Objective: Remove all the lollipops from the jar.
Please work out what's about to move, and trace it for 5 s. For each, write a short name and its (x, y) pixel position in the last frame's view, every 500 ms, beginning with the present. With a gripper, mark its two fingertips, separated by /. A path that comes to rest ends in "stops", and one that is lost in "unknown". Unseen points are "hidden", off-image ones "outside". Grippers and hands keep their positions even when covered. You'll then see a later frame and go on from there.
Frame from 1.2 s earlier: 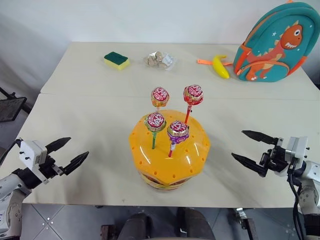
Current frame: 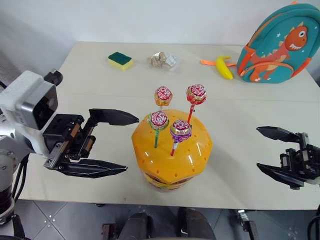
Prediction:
green lollipop: (157, 127) (159, 127) (150, 107) (102, 102) (56, 151) (54, 162) (53, 162) hidden hidden (53, 162) (53, 162)
orange lollipop: (163, 101) (163, 101) (163, 101) (163, 101) (163, 101) (163, 101) (163, 101) (153, 79) (136, 44) (93, 85) (75, 164)
left gripper: (139, 121)/(127, 168) (151, 127)/(147, 157) (152, 113)/(153, 125) (110, 109)/(109, 112) (59, 153)/(60, 154) (49, 141)/(54, 152) (111, 101)/(111, 127) (155, 72)/(151, 95) (150, 54)/(150, 60) (104, 91)/(105, 93) (78, 159)/(81, 163)
right gripper: (256, 128)/(257, 164) (245, 124)/(245, 163) (243, 117)/(240, 156) (243, 113)/(239, 151) (236, 124)/(236, 162) (252, 122)/(251, 160) (270, 114)/(267, 155) (274, 113)/(268, 156) (271, 114)/(264, 156) (257, 114)/(251, 150) (241, 115)/(237, 146)

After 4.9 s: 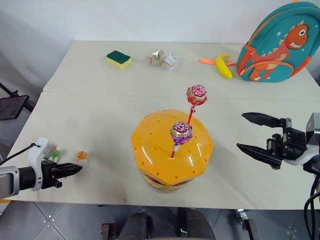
purple lollipop: (180, 136) (180, 136) (180, 136) (180, 136) (180, 136) (185, 131) (228, 125) (272, 135) (265, 146) (247, 138) (247, 138)
left gripper: (82, 166)/(82, 167) (65, 128)/(75, 146) (79, 121)/(83, 146) (96, 123)/(94, 152) (100, 128)/(96, 159) (108, 126)/(105, 160) (113, 125)/(111, 158) (119, 126)/(117, 159) (113, 121)/(113, 154) (99, 111)/(100, 142) (94, 117)/(94, 148)
right gripper: (242, 115)/(237, 145) (239, 118)/(241, 154) (220, 127)/(234, 173) (200, 141)/(222, 191) (175, 127)/(185, 170) (173, 137)/(176, 147) (218, 133)/(219, 137) (269, 139)/(267, 142) (269, 140)/(263, 149) (236, 96)/(232, 118) (188, 102)/(188, 120)

